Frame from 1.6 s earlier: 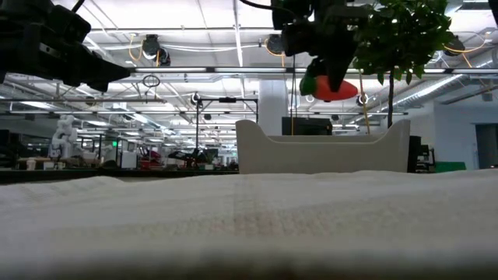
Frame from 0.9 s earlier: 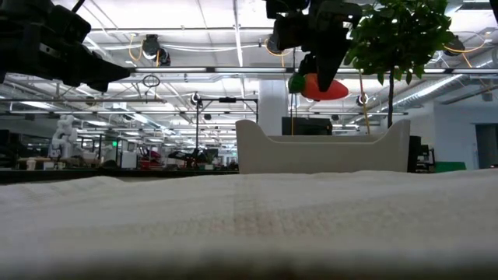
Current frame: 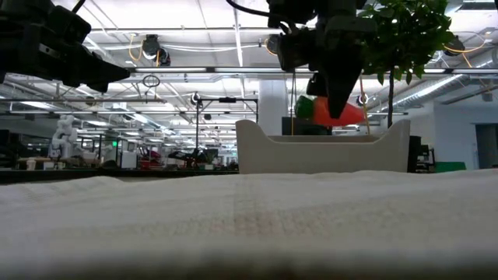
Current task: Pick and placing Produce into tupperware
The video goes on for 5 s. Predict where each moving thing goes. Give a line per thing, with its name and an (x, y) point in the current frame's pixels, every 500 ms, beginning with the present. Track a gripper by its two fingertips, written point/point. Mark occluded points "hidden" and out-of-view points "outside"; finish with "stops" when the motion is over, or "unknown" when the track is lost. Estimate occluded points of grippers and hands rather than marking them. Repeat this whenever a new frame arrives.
orange toy carrot: (331, 112) (333, 126) (335, 140) hidden hidden hidden hidden hidden hidden hidden hidden
white plastic container: (323, 151) (323, 151) (323, 151) (323, 151) (324, 150) (321, 143) (321, 137) (327, 142) (328, 150) stops
robot's right gripper: (335, 127)/(330, 133) (336, 139)/(332, 144) (338, 159)/(336, 162) (337, 175)/(334, 175) (335, 178)/(331, 178) (335, 191)/(331, 190) (335, 190)/(330, 189) (334, 188)/(328, 187) (328, 176)/(324, 176) (327, 159)/(322, 160) (324, 159)/(324, 159)

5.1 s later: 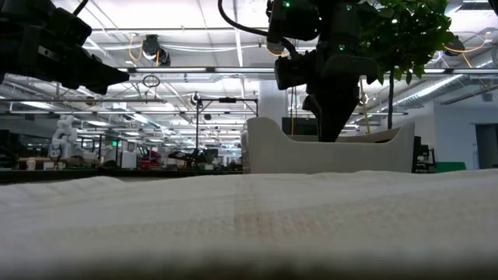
robot's left gripper: (128, 78)/(126, 77) (128, 78)/(126, 77) (128, 78)/(126, 77) (128, 79)/(127, 78) (129, 81)/(127, 80) (129, 81)/(127, 80) (129, 81)/(127, 80) (129, 81)/(127, 81) (129, 81)/(127, 81) (128, 80)/(127, 80) (120, 72)/(118, 71)
robot's right gripper: (324, 159)/(324, 159) (316, 120)/(316, 120) (317, 65)/(317, 65) (316, 27)/(316, 27) (348, 13)/(348, 13) (376, 22)/(376, 22) (377, 33)/(377, 33) (386, 26)/(386, 26) (389, 41)/(389, 41) (387, 49)/(387, 49) (386, 55)/(386, 55)

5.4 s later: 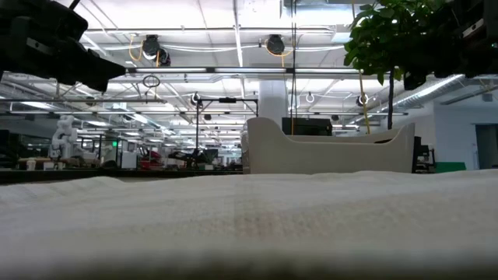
robot's left gripper: (124, 71)/(122, 71) (132, 69)/(130, 68) (134, 70)/(133, 69) (129, 68)/(128, 67) (125, 64)/(124, 63) (127, 73)/(126, 72) (128, 76)/(126, 75) (127, 77)/(126, 76) (132, 71)/(131, 70) (152, 72)/(151, 71) (173, 83)/(171, 82)
robot's right gripper: (385, 63)/(385, 63) (384, 85)/(384, 85) (383, 83)/(383, 83) (384, 84)/(384, 84) (384, 87)/(384, 87) (387, 88)/(387, 88) (388, 85)/(388, 85) (388, 88)/(388, 88) (386, 77)/(386, 77) (371, 73)/(371, 73) (362, 68)/(362, 68)

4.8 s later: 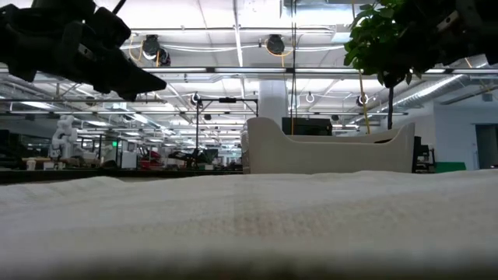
white plastic container: (328, 150) (328, 150) (328, 150) (328, 150) (328, 150) (328, 150) (318, 150) (310, 150) stops
robot's left gripper: (165, 84)/(164, 83) (193, 91)/(191, 90) (214, 118)/(213, 117) (222, 133)/(221, 132) (224, 131)/(223, 131) (223, 132)/(223, 132) (224, 134)/(223, 134) (225, 135)/(225, 135) (230, 134)/(230, 134) stops
robot's right gripper: (364, 69)/(364, 69) (361, 68)/(361, 68) (367, 83)/(367, 83) (388, 123)/(388, 123) (384, 136)/(384, 136) (382, 156)/(382, 156) (371, 152)/(371, 152) (360, 155)/(360, 155) stops

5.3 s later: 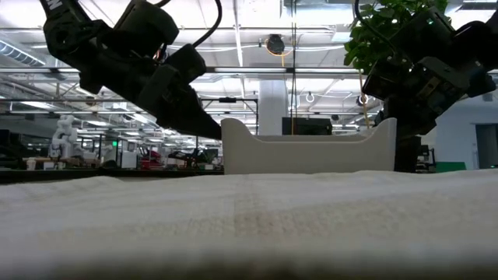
robot's left gripper: (230, 137)/(230, 137) (228, 141)/(228, 140) (218, 147)/(218, 147) (210, 100)/(209, 100) (190, 71)/(189, 71) (169, 67)/(169, 67) (157, 66)/(156, 66) (141, 62)/(140, 62) (132, 66)/(131, 66) (130, 78)/(129, 78) (124, 48)/(122, 48)
robot's right gripper: (359, 158)/(359, 158) (366, 151)/(366, 151) (379, 161)/(379, 161) (377, 142)/(377, 142) (365, 111)/(365, 111) (361, 100)/(361, 100) (369, 111)/(369, 111) (378, 92)/(378, 92) (384, 84)/(384, 84) (385, 86)/(385, 86) (385, 75)/(385, 75)

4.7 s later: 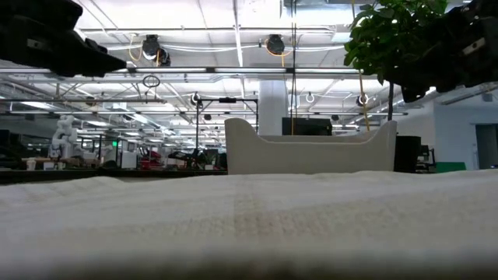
robot's left gripper: (126, 66)/(125, 66) (126, 50)/(124, 50) (114, 43)/(111, 43) (119, 54)/(116, 54) stops
robot's right gripper: (385, 85)/(385, 85) (385, 76)/(385, 76) (389, 75)/(389, 75) stops

